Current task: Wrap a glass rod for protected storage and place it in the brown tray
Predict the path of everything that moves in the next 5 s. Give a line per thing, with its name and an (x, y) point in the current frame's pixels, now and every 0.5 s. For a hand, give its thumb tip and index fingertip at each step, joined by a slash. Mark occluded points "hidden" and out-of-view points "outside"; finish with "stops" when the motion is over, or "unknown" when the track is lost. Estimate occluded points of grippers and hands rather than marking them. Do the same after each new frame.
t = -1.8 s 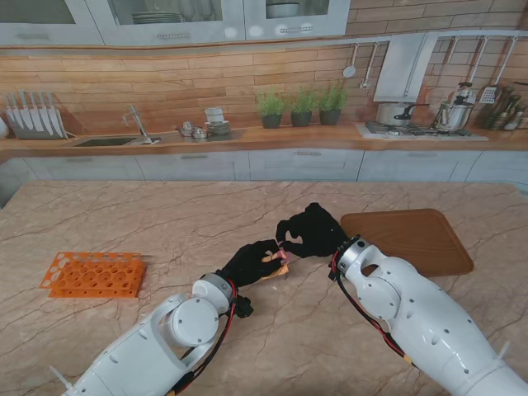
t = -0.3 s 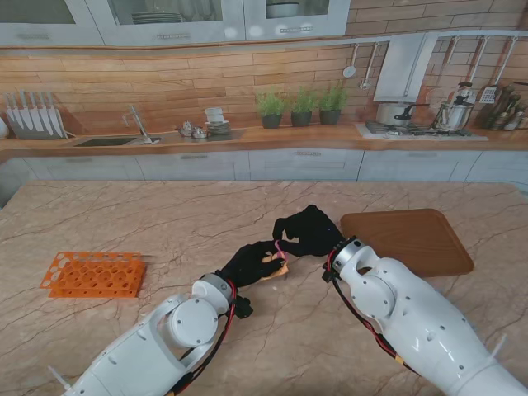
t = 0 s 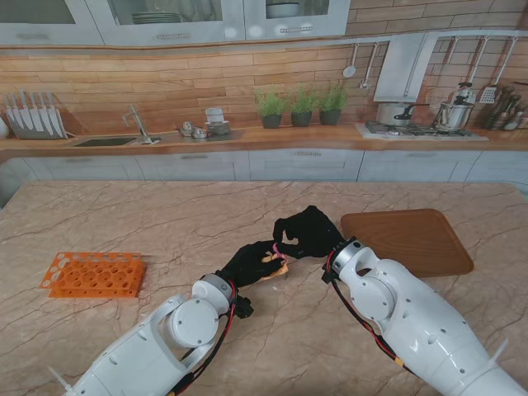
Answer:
right hand: (277, 246)/(277, 240) (278, 251)/(279, 244) (279, 253)/(280, 245) (280, 259)/(277, 245) (284, 263)/(276, 244) (283, 263)/(276, 243) (281, 270)/(280, 244) (287, 259)/(282, 245) (289, 256)/(282, 246) (289, 258)/(284, 242) (291, 251)/(286, 234)

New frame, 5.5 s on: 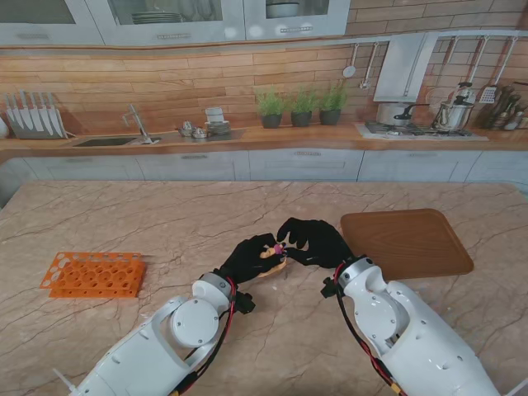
orange cloth: (267, 262) (267, 263) (265, 263) (265, 262) (266, 260) (266, 257) (265, 253) (263, 251) (262, 250) (260, 250) (257, 251)
pink rubber band: (278, 249) (276, 250) (273, 250) (272, 248) (273, 244) (272, 241) (271, 237) (269, 233) hidden hidden hidden
left hand: (284, 258)/(275, 245) (284, 259)/(275, 245) (284, 257)/(276, 243) (281, 249)/(277, 241) (280, 249)/(280, 239) (278, 247)/(282, 236) (281, 240)/(281, 231) (280, 230)/(281, 223) (279, 226)/(281, 220) (273, 219)/(274, 213) (269, 217)/(272, 212)
right hand: (285, 251)/(280, 239) (283, 251)/(276, 242) (281, 254)/(273, 242) (280, 261)/(271, 239) (286, 260)/(277, 234) (290, 251)/(286, 228) (285, 247)/(284, 227) (278, 239)/(278, 224) (276, 236)/(277, 221) (267, 237)/(270, 227) (257, 246)/(261, 231)

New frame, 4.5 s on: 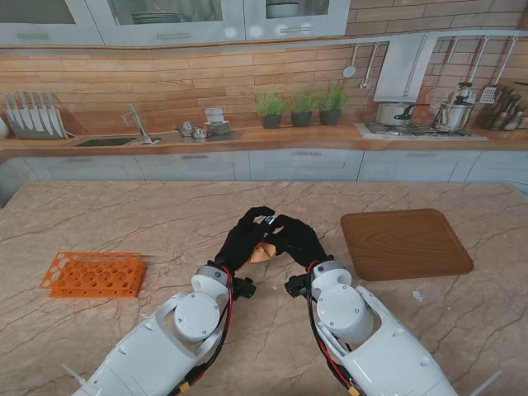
orange cloth: (260, 250) (257, 252) (255, 245) (252, 232) (257, 215) (258, 211) (260, 207) (260, 206) (261, 204) (266, 201) (275, 198)
pink rubber band: hidden hidden hidden (252, 217) (256, 204) (257, 200) (257, 196) (257, 194) (258, 193) (264, 188) (273, 185)
left hand: (272, 219)/(274, 212) (269, 217)/(271, 212) (268, 210)/(271, 205) (264, 196)/(268, 193) (263, 176)/(270, 177) (263, 172)/(271, 173) (262, 168)/(271, 168) (262, 167)/(270, 167) (262, 167)/(270, 166) (265, 170)/(272, 169) (274, 182)/(275, 178)
right hand: (266, 238)/(270, 228) (256, 247)/(260, 232) (258, 243)/(263, 227) (261, 238)/(264, 221) (257, 243)/(252, 232) (254, 247)/(249, 236) (250, 252)/(247, 240) (250, 250)/(247, 239) (250, 248)/(248, 237) (254, 240)/(259, 232) (260, 237)/(266, 229)

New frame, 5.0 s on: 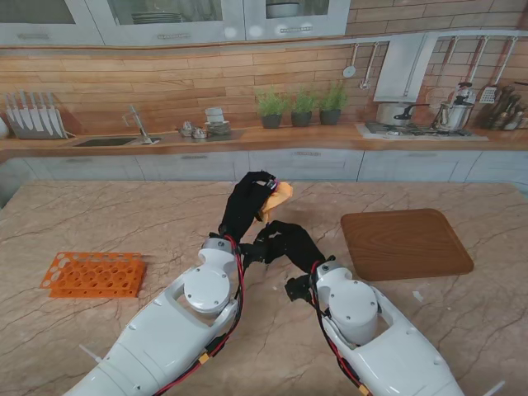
orange cloth: (275, 198) (276, 200) (284, 191) (309, 186) (361, 193) (386, 206) (391, 220) (388, 231) (384, 240) stops
dark glass rod: (269, 205) (270, 203) (278, 196) (305, 190) (358, 197) (385, 209) (391, 222) (389, 232) (388, 240) stops
pink rubber band: (273, 185) (272, 181) (286, 171) (318, 166) (363, 174) (381, 189) (382, 204) (373, 219) (363, 232) stops
left hand: (274, 182)/(275, 178) (273, 192)/(267, 183) (266, 191)/(264, 179) (262, 192)/(261, 180) (264, 194)/(261, 183) (262, 196)/(260, 186) (260, 198)/(258, 189) (257, 198)/(256, 190) (254, 198)/(253, 191) (248, 197)/(247, 189) (239, 204)/(237, 190)
right hand: (260, 237)/(266, 229) (262, 234)/(269, 228) (262, 222)/(271, 215) (287, 213)/(295, 209) (345, 223)/(353, 215) (383, 235)/(389, 227) (397, 246)/(401, 237) (403, 249)/(404, 240) (406, 249)/(408, 236) (402, 243)/(404, 224) (370, 234)/(372, 214)

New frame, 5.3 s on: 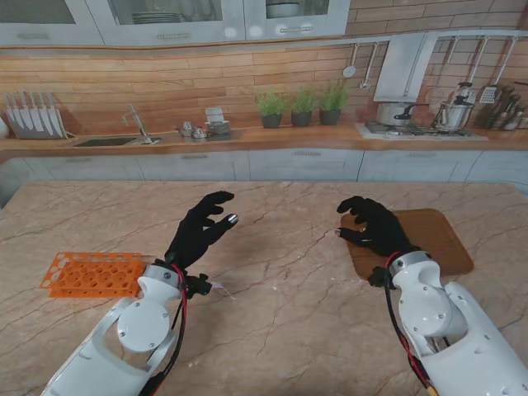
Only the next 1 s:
left hand: (236, 218)/(233, 196) (223, 266)/(220, 229) (210, 305)/(218, 259)
right hand: (337, 232)/(338, 210) (307, 273)/(309, 239) (295, 295)/(293, 254)

